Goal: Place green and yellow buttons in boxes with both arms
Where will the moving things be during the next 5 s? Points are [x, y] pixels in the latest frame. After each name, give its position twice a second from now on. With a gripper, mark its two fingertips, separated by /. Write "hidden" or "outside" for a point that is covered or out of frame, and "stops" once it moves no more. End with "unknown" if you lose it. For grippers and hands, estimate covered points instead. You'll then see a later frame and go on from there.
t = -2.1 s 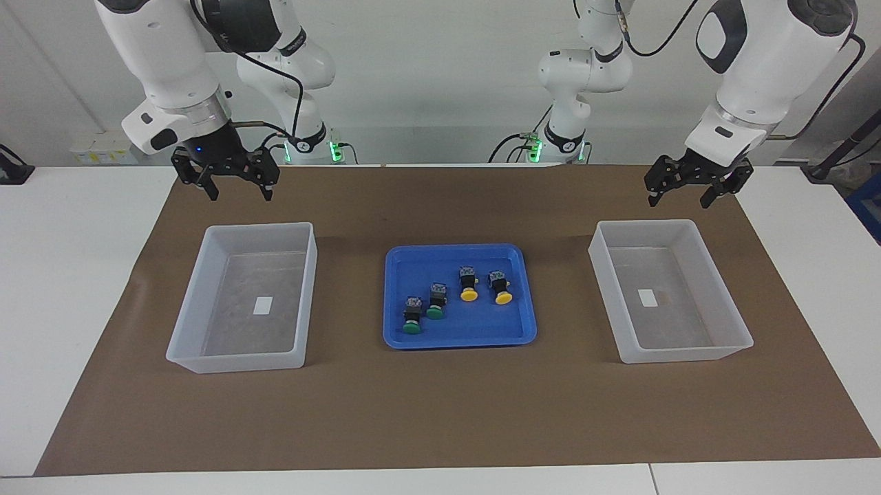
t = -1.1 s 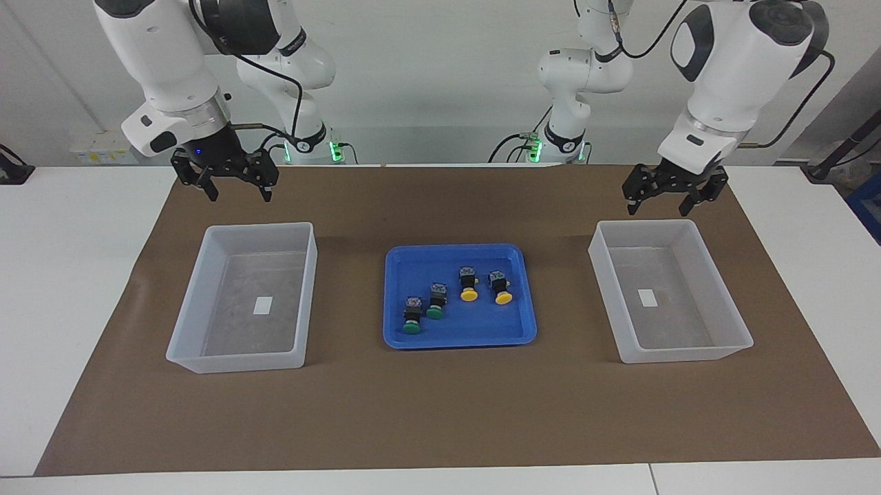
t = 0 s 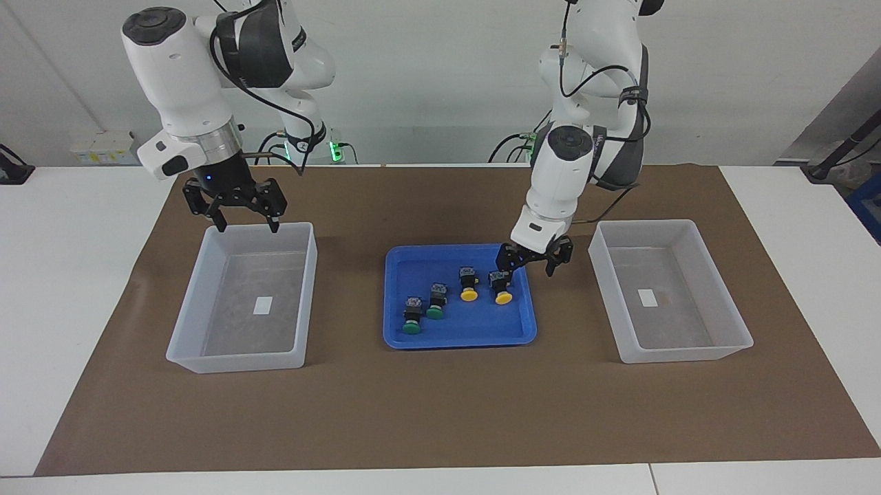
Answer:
yellow push button: [500, 287] [500, 287] [500, 287] [500, 287] [499, 288] [500, 289] [511, 293] [538, 295] [627, 292] [646, 299] [648, 305]
robot's left gripper: [510, 279]/[549, 273] [488, 288]/[523, 282] [482, 293]/[513, 288] [484, 297]/[509, 293] [488, 299]/[504, 296] [492, 300]/[504, 298] [504, 304]/[516, 301] [582, 302]/[596, 298] [670, 297]/[685, 296] [649, 308]/[663, 307] [642, 312]/[656, 311]
robot's right gripper: [224, 227]/[272, 228] [275, 251]/[321, 252] [330, 284]/[373, 285] [368, 292]/[409, 293] [381, 291]/[422, 291] [397, 297]/[437, 298] [410, 295]/[448, 297] [413, 293]/[450, 295] [418, 294]/[448, 296] [429, 295]/[443, 296] [410, 300]/[425, 301]

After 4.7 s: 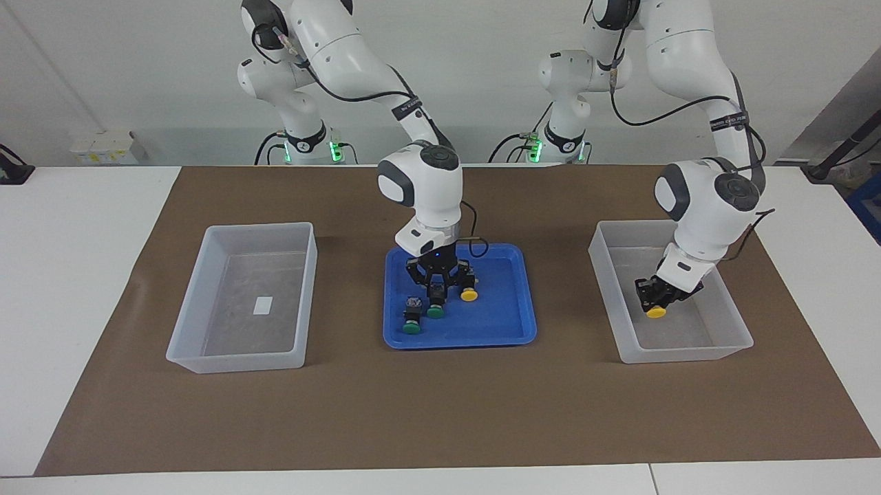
green push button: [436, 301] [404, 305] [351, 304] [300, 306] [269, 314] [263, 324] [265, 332] [274, 335] stops
robot's left gripper: [646, 311]/[659, 310] [638, 312]/[656, 311] [645, 310]/[674, 309] [588, 302]/[618, 301] [510, 299]/[538, 297] [477, 292]/[504, 291] [458, 286]/[484, 286] [460, 290]/[480, 290] [457, 290]/[474, 290] [458, 292]/[471, 292] [467, 298]/[480, 297]
robot's right gripper: [427, 296]/[441, 297] [399, 298]/[415, 300] [346, 293]/[363, 296] [293, 294]/[311, 296] [255, 304]/[272, 303] [254, 320]/[271, 319] [259, 328]/[276, 327] [250, 331]/[283, 327] [253, 306]/[299, 304] [322, 299]/[366, 299] [369, 308]/[410, 307]

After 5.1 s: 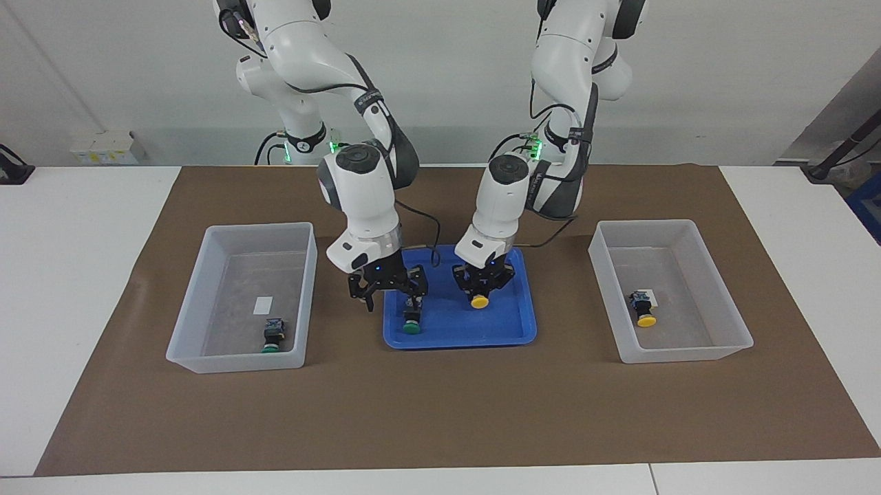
green push button: [412, 315] [412, 315] [412, 315] [413, 317] [348, 320] [289, 323] [254, 328] [242, 337] [250, 338] stops
yellow push button: [478, 292] [524, 304] [626, 311] [687, 309] [685, 305] [678, 303] stops
robot's left gripper: [471, 301]/[484, 300] [531, 314]/[544, 312] [628, 319]/[643, 317] [685, 314]/[700, 313] [668, 312]/[681, 311] [671, 309]/[688, 308] [673, 308]/[700, 307] [660, 280]/[690, 281] [664, 243]/[695, 244] [661, 212]/[704, 213] [657, 212]/[705, 214]
robot's right gripper: [374, 309]/[415, 308] [392, 313]/[431, 314] [396, 311]/[432, 312] [406, 314]/[422, 314] [353, 312]/[371, 313] [272, 319]/[292, 320] [237, 322]/[255, 322] [236, 330]/[254, 330] [237, 333]/[261, 333] [222, 323]/[266, 323] [213, 276]/[261, 277]

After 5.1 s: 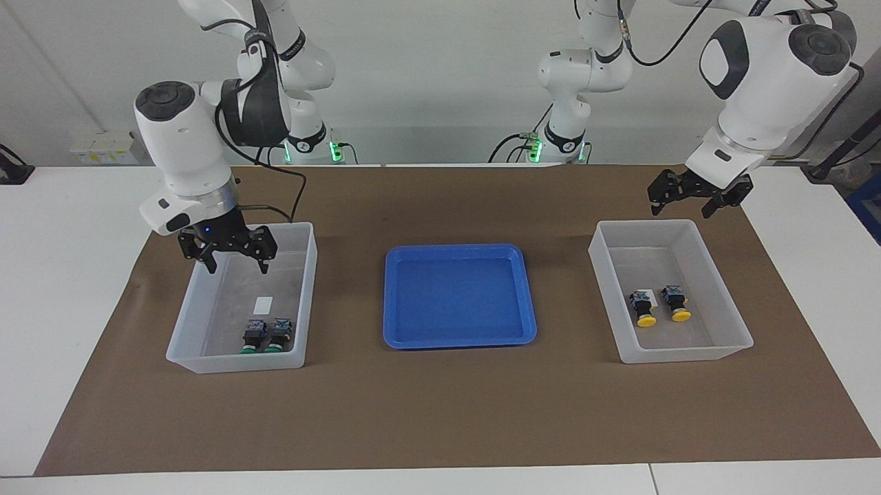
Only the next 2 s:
robot's right gripper: [215, 267]/[263, 268] [204, 213]/[253, 215] [203, 205]/[252, 206] [202, 205]/[252, 207] [212, 206]/[260, 207]

